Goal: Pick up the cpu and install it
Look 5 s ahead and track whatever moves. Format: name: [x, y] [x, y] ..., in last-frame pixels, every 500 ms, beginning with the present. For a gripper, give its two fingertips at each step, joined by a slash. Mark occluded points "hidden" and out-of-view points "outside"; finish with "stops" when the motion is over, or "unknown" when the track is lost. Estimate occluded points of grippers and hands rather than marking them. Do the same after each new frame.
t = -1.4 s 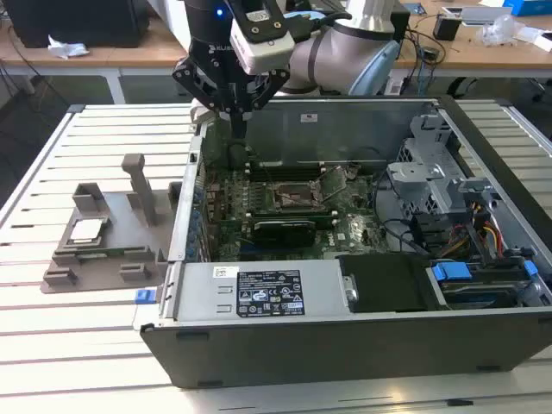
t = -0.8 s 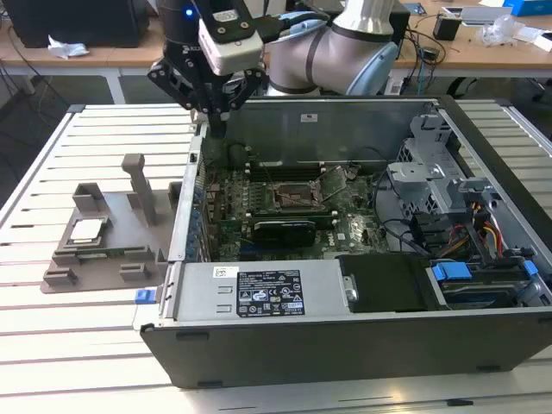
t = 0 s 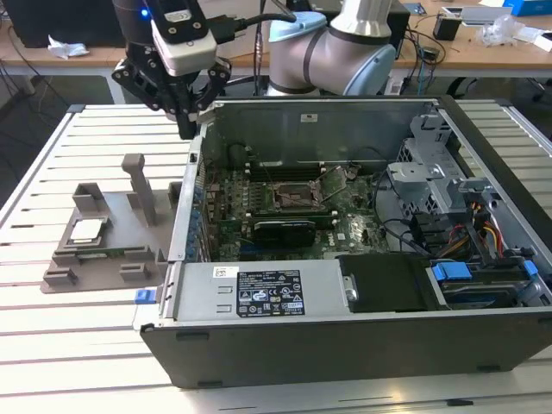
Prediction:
gripper: [185, 144]/[185, 144] [171, 144]/[171, 144] [152, 145]/[152, 145] [141, 145]/[141, 145] [129, 146]/[129, 146] [104, 147]/[103, 147] [80, 148]/[80, 148] [55, 149]/[55, 149] [31, 151]/[31, 151] [14, 152]/[13, 152] [14, 152]/[13, 152]

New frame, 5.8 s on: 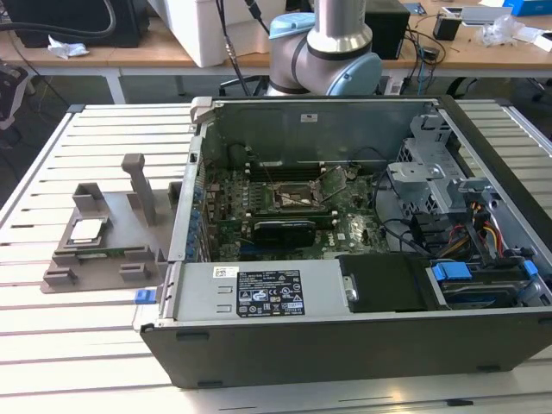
gripper: [14, 152]/[13, 152] [17, 152]/[9, 152] [32, 150]/outside [36, 154]/outside [40, 159]/outside [43, 164]/outside [47, 172]/[4, 173] [50, 177]/[7, 179] [56, 182]/[13, 186] [62, 189]/[20, 193] [66, 194]/[25, 198]

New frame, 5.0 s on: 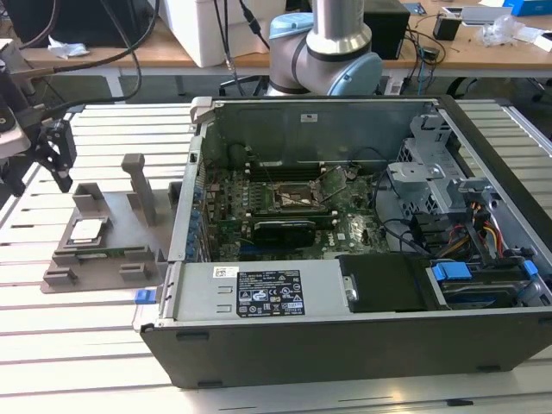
gripper: [66, 194]/[25, 198] [71, 200]/[31, 203] [76, 206]/[37, 210] [81, 212]/[42, 216] [84, 217]/[46, 220] [88, 222]/[50, 226] [93, 226]/[56, 230] [100, 229]/[64, 233] [104, 231]/[69, 234] stops

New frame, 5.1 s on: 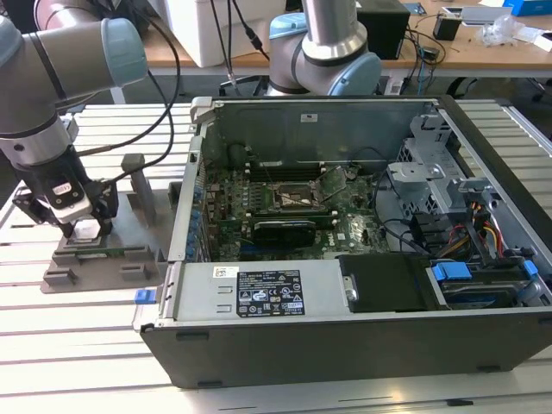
silver CPU chip: [86, 230] [87, 230] [87, 227] [84, 223] [81, 218] [77, 211] [72, 203] [70, 200] [67, 196] [64, 191] [61, 187]
gripper: [107, 233]/[73, 236] [107, 233]/[74, 236] [104, 234]/[77, 236] [104, 233]/[77, 236] [100, 226]/[71, 228] [95, 217]/[65, 219] [90, 208]/[60, 211] [88, 204]/[58, 207] [86, 200]/[55, 203] [83, 195]/[52, 198] [81, 192]/[49, 194]

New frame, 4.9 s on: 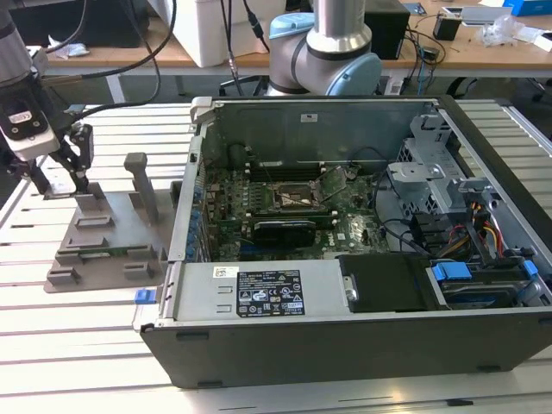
silver CPU chip: [62, 188] [59, 183] [55, 177] [52, 171] [48, 165] [43, 155] [35, 141] [27, 127] [22, 116] [26, 115] [46, 115]
gripper: [82, 193]/[50, 195] [79, 188]/[47, 191] [76, 183]/[43, 185] [73, 178]/[40, 180] [70, 173]/[36, 175] [67, 167]/[32, 169] [60, 155]/[24, 157] [48, 134]/[10, 136] [46, 128]/[7, 130] [52, 127]/[14, 129] [66, 127]/[28, 129]

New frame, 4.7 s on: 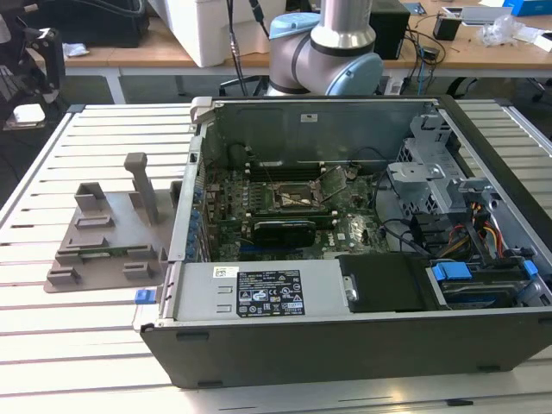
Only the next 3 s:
silver CPU chip: [28, 115] [58, 115] [88, 115] [116, 116] [139, 116] [161, 116] [183, 117]
gripper: [53, 127]/[15, 129] [80, 127]/[42, 129] [105, 127]/[68, 129] [130, 127]/[93, 129] [152, 127]/[115, 128] [176, 127]/[140, 128] [194, 127]/[159, 128]

